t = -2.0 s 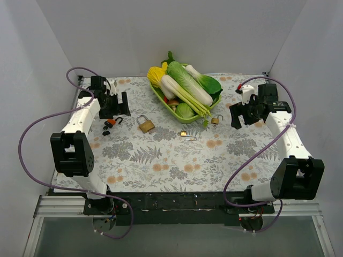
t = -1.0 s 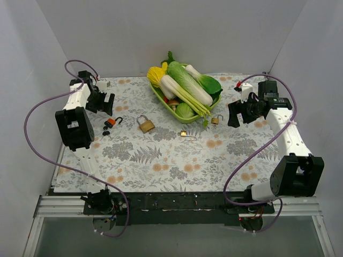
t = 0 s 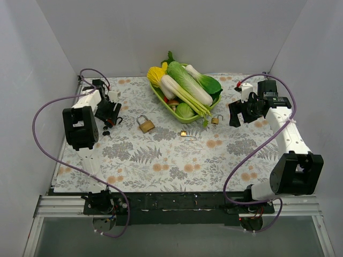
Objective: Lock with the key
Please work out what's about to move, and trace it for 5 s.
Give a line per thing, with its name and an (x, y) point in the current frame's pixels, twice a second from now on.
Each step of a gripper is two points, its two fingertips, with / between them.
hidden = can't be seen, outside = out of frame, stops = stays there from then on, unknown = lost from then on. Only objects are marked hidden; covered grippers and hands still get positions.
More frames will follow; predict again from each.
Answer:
orange padlock: (113, 122) (128, 117) (144, 111) (159, 106) (158, 101) (163, 99) (169, 97) (175, 97) (182, 113) (186, 121) (189, 124)
black-headed keys: (107, 132) (126, 126) (146, 120) (166, 115) (164, 111) hidden hidden hidden (193, 128) (196, 131) hidden
robot's left gripper: (106, 122)/(115, 124) (112, 120)/(118, 120) (142, 102)/(148, 97) (160, 107)/(164, 100) (159, 104)/(163, 96) (158, 98)/(162, 91) (155, 102)/(161, 87) (144, 91)/(153, 89) (166, 108)/(167, 123) (179, 116)/(179, 125) (178, 121)/(178, 125)
robot's right gripper: (230, 124)/(244, 118) (229, 117)/(244, 111) (204, 97)/(217, 92) (167, 106)/(180, 102) (156, 101)/(166, 99) (158, 99)/(162, 98) (158, 98)/(162, 97) (177, 102)/(179, 98) (187, 119)/(187, 114) (189, 127)/(189, 121) (191, 128)/(191, 122)

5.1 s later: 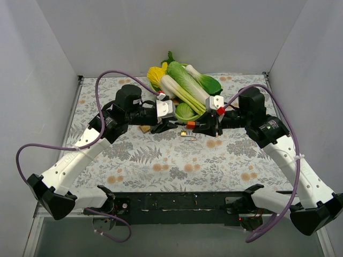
orange padlock: (189, 125) (191, 126) (191, 126) (191, 126) (189, 127) (188, 128) (189, 128) (190, 128) (189, 129) (184, 117) (176, 94)
black-headed keys: hidden (205, 134) (208, 134) (207, 135) (203, 135) hidden hidden (206, 139) (204, 139) (197, 130) (184, 110)
robot's left gripper: (178, 120)/(178, 126) (181, 122)/(181, 128) (182, 126)/(182, 128) (183, 127)/(183, 129) (181, 128)/(181, 130) (181, 128)/(181, 130) (184, 130)/(184, 131) (187, 129)/(187, 131) (186, 130)/(186, 132) (162, 102)/(171, 116) (153, 88)/(164, 83)
robot's right gripper: (192, 130)/(192, 124) (193, 131)/(193, 125) (193, 130)/(194, 124) (193, 130)/(193, 124) (190, 132)/(190, 127) (189, 132)/(189, 127) (191, 133)/(191, 127) (189, 134)/(190, 129) (188, 135)/(189, 130) (187, 126)/(188, 121) (174, 100)/(177, 98)

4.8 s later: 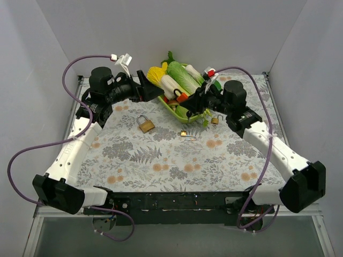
orange padlock: (181, 96) (166, 89) (158, 90) (155, 89) (154, 93) hidden (151, 96) (151, 98) (151, 99) (139, 95) (119, 101)
black-headed keys: (189, 112) (174, 106) hidden (163, 105) (161, 108) (162, 107) (160, 105) (159, 108) (159, 108) (161, 112) (165, 115)
robot's left gripper: (151, 90)/(164, 90) (154, 91)/(164, 81) (154, 97)/(161, 87) (151, 94)/(156, 85) (153, 96)/(157, 88) (153, 95)/(156, 90) (150, 96)/(153, 90) (151, 98)/(154, 93) (151, 98)/(154, 93) (146, 99)/(149, 93) (116, 97)/(122, 92)
robot's right gripper: (180, 103)/(183, 100) (164, 95)/(167, 93) (155, 93)/(159, 91) (154, 94)/(158, 92) (151, 96)/(155, 94) (149, 98)/(155, 95) (158, 100)/(162, 97) (156, 101)/(160, 97) (158, 103)/(158, 103) (158, 105)/(158, 105) (163, 111)/(163, 111)

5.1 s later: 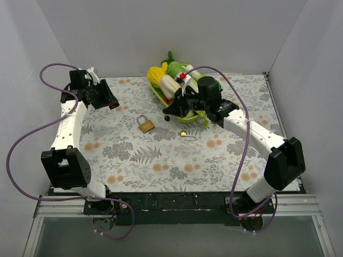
orange padlock: (113, 104) (92, 138) (91, 140) (88, 140) (88, 140) (87, 140) hidden hidden hidden (87, 140) (87, 140)
black-headed keys: (166, 116) (168, 116) (168, 116) (166, 115) (164, 113) (157, 110) (153, 110) (153, 111) (155, 112) (131, 115) (110, 136)
robot's left gripper: (109, 103)/(116, 100) (89, 139)/(97, 139) (86, 141)/(94, 142) (83, 142)/(91, 142) (83, 122)/(100, 122) (134, 113)/(143, 118) (150, 109)/(156, 113) (153, 109)/(155, 111) (154, 110)/(155, 110) (130, 114)/(131, 114) (106, 141)/(107, 141)
robot's right gripper: (165, 111)/(165, 111) (166, 111)/(166, 111) (167, 111)/(167, 111) (167, 111)/(167, 111) (165, 109)/(165, 109) (157, 104)/(157, 104) (153, 107)/(153, 107) (153, 107)/(153, 107) (153, 106)/(153, 106) (156, 109)/(162, 103) (160, 114)/(165, 107)

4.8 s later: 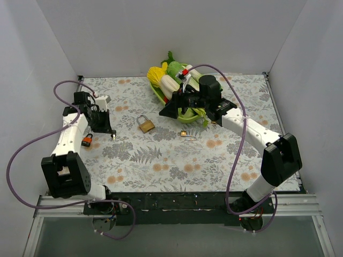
black-headed keys: (113, 133) (104, 140) (100, 145) stops
large brass padlock: (145, 124) (145, 124) (145, 124) (145, 124) (145, 124) (145, 124) (145, 124) (145, 125) (150, 133) (149, 137) (146, 138)
robot's left gripper: (112, 132)/(112, 132) (99, 144)/(100, 144) (94, 136)/(103, 137) (92, 112)/(111, 110) (89, 104)/(108, 99) (89, 107)/(108, 102) (88, 109)/(108, 103) (93, 108)/(111, 102) (105, 116)/(121, 111) (120, 129)/(131, 123) (121, 123)/(132, 134)
robot's right gripper: (159, 112)/(165, 105) (161, 117)/(166, 109) (162, 117)/(168, 109) (151, 119)/(158, 112) (143, 129)/(154, 119) (143, 132)/(155, 122) (142, 133)/(153, 124) (146, 131)/(154, 125) (155, 139)/(162, 131) (153, 141)/(158, 131) (153, 143)/(157, 134)

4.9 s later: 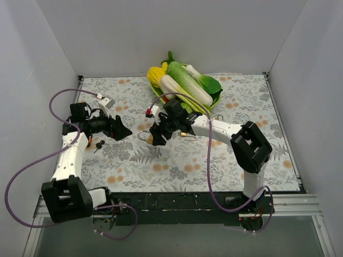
large brass padlock: (147, 138) (144, 139) (143, 141) (143, 136) (144, 132) (148, 131) (150, 131) (155, 122) (157, 121) stops
robot's left gripper: (121, 125)/(132, 132) (130, 126)/(135, 146) (139, 133)/(140, 144) (142, 130)/(142, 131) (141, 129)/(142, 130) (147, 126)/(147, 127) (147, 127)/(147, 129) (140, 129)/(143, 148) (140, 113)/(146, 127) (149, 124)/(149, 126) (149, 125)/(150, 126)
robot's right gripper: (153, 143)/(157, 134) (151, 144)/(153, 135) (149, 146)/(152, 138) (153, 130)/(155, 124) (168, 125)/(170, 111) (156, 138)/(155, 123) (151, 137)/(151, 135) (159, 123)/(159, 120) (163, 124)/(163, 121) stops

